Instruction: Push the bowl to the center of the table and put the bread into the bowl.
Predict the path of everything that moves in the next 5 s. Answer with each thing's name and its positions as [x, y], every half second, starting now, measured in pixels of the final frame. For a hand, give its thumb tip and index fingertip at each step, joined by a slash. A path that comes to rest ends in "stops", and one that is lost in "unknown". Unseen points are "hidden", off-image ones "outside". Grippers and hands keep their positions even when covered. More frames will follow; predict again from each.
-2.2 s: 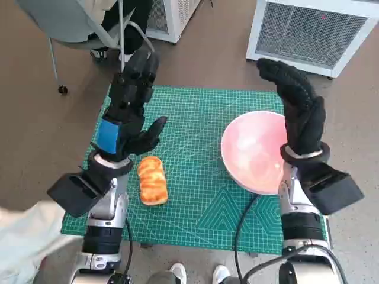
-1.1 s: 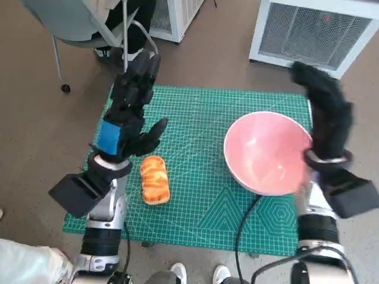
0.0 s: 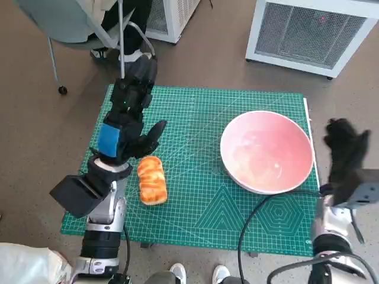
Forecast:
pink bowl: [267, 152] [267, 152] [248, 146] [234, 144] [222, 143] stops
left robot hand: [164, 122]/[144, 57] [163, 122]/[143, 58] [158, 126]/[138, 62] [155, 128]/[134, 64] [152, 130]/[131, 66] [132, 160]/[137, 108] [125, 173]/[149, 139] [121, 184]/[160, 164] [129, 188]/[168, 170] [137, 192]/[176, 176] [145, 195]/[178, 182]
right robot hand: [368, 131]/[343, 120] [333, 133]/[310, 127] [311, 122]/[288, 118] [298, 113]/[275, 109] [284, 104]/[262, 103] [324, 82]/[291, 73] [337, 88]/[289, 66] [347, 94]/[286, 62] [342, 99]/[283, 66] [337, 103]/[280, 71] [335, 107]/[277, 75]

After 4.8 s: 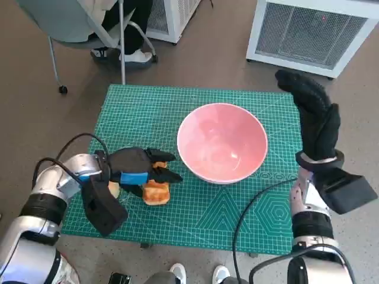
long ridged bread roll: [155, 181] [155, 183] [139, 167] [142, 137] [198, 116] [219, 124] [211, 145] [215, 150] [219, 149] stops
left robot hand: [144, 195]/[181, 180] [146, 195]/[174, 186] [129, 178]/[159, 167] [133, 149]/[168, 133] [187, 128]/[223, 110] [210, 138]/[242, 121] [208, 141]/[248, 115] [182, 133]/[222, 94] [142, 145]/[177, 99] [103, 176]/[133, 129] [90, 192]/[118, 148]
right robot hand: [335, 105]/[278, 73] [334, 109]/[277, 78] [333, 111]/[278, 79] [335, 111]/[280, 79] [333, 112]/[279, 79] [336, 110]/[280, 77] [340, 111]/[283, 76] [342, 112]/[285, 76] [340, 111]/[282, 76] [336, 109]/[277, 78] [335, 108]/[274, 78]

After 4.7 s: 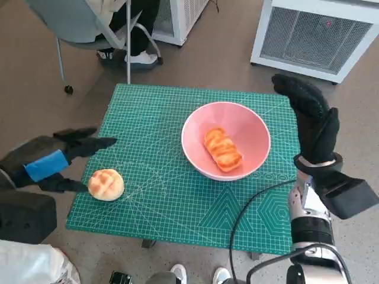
round bread bun: [101, 188] [101, 188] [101, 188] [101, 187] [101, 170] [127, 136] [177, 115] [198, 123] [203, 144] [205, 157] [205, 157]
left robot hand: [87, 188]/[115, 141] [92, 195]/[120, 152] [98, 202]/[124, 164] [102, 206]/[127, 175] [104, 185]/[124, 165] [130, 151]/[149, 134] [178, 131]/[199, 119] [197, 138]/[222, 122] [202, 145]/[235, 115] [213, 131]/[239, 79] [208, 104]/[206, 35]
right robot hand: [335, 109]/[275, 78] [335, 108]/[274, 78] [335, 107]/[273, 77] [335, 106]/[273, 77] [335, 106]/[273, 77] [332, 106]/[271, 77] [332, 106]/[271, 76] [337, 106]/[275, 74] [342, 107]/[280, 74] [348, 105]/[285, 70] [358, 94]/[289, 55]

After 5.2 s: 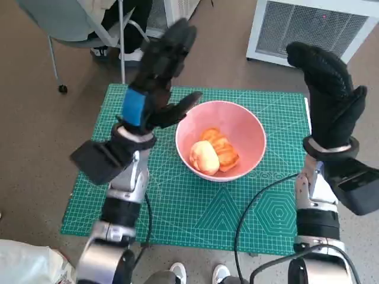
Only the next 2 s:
left robot hand: [200, 94]/[185, 21] [187, 100]/[163, 35] [188, 102]/[165, 37] [185, 103]/[166, 39] [185, 104]/[165, 40]
right robot hand: [363, 88]/[290, 47] [356, 83]/[282, 42] [349, 83]/[275, 44] [345, 86]/[274, 47] [339, 90]/[272, 51]

